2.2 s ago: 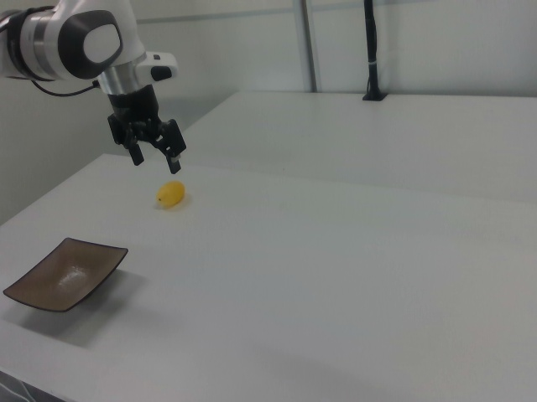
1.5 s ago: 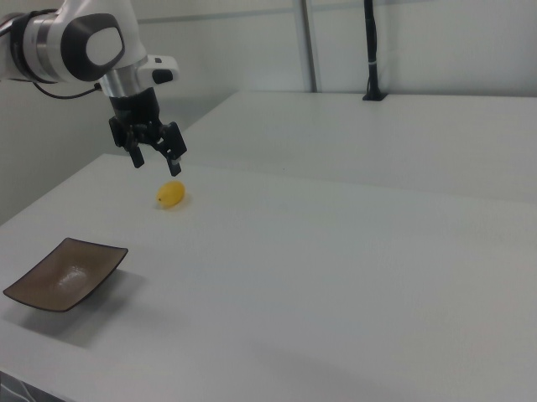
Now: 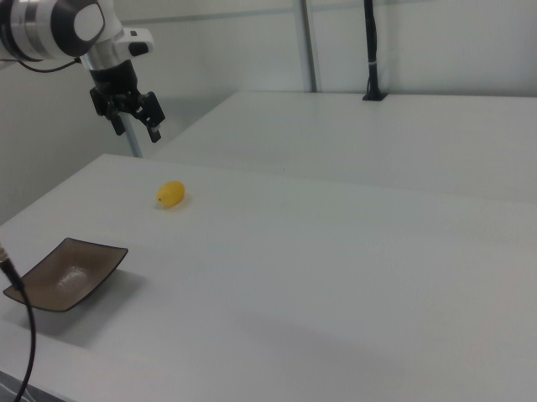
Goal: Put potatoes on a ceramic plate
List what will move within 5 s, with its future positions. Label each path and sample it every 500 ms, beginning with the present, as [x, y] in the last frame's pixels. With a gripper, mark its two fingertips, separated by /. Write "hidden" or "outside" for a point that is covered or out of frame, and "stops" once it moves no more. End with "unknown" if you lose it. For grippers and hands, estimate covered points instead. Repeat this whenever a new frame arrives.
yellow potato: [171, 194] [171, 194] [171, 194] [171, 194] [171, 194] [171, 194] [171, 194] [171, 194] [167, 187] [160, 174] [144, 162]
gripper: [156, 140]/[124, 134] [159, 148]/[131, 141] [164, 153]/[139, 147] [176, 165]/[152, 159] [179, 177]/[155, 171] [185, 186]/[162, 180] [184, 192]/[161, 187] [184, 193]/[163, 189] [182, 193]/[166, 190] [176, 182]/[160, 179] [159, 154]/[143, 151]

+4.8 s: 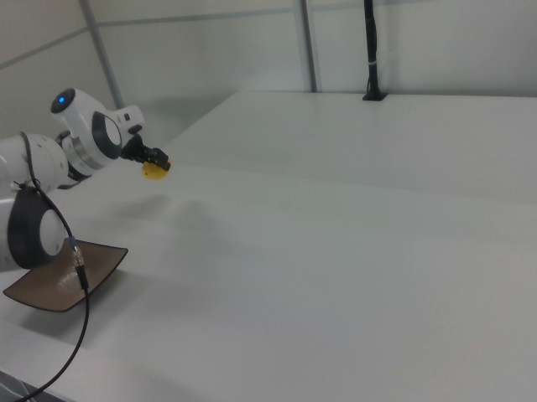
yellow potato: [156, 167] [129, 157] [102, 147] [86, 179] [74, 224] [63, 264] [63, 269] [64, 275] stops
gripper: [168, 167]/[152, 164] [147, 144]/[130, 141] [116, 140]/[100, 135] [92, 188]/[75, 181] [75, 243]/[56, 238] [75, 267]/[56, 261] [77, 275]/[57, 269] [80, 251]/[52, 241] [99, 181]/[74, 173] [146, 152]/[125, 139] [173, 156]/[139, 147]

